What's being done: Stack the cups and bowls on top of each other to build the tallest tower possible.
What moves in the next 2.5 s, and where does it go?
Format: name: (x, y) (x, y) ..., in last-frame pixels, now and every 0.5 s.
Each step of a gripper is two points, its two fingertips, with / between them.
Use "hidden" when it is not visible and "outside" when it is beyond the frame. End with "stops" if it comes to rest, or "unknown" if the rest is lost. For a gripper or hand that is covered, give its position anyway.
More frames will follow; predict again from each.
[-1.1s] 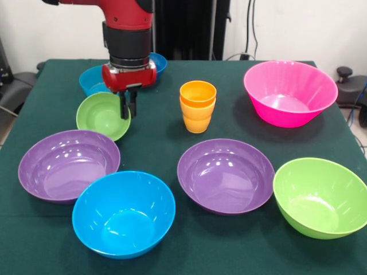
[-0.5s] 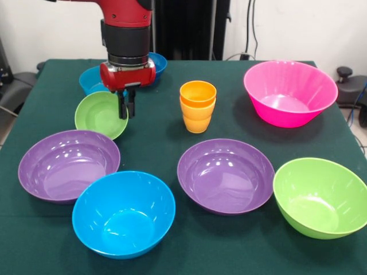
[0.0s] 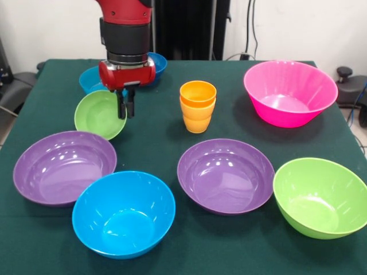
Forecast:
small green bowl: (100, 116) (89, 111) (85, 100) (101, 83) (117, 64) (135, 52)
shallow purple bowl: (65, 168) (54, 176) stops
gripper: (129, 117)/(129, 117) (121, 113)/(121, 113) (116, 103)/(116, 103) (134, 86)/(134, 86) (153, 64)/(153, 64) (167, 51)/(167, 51)

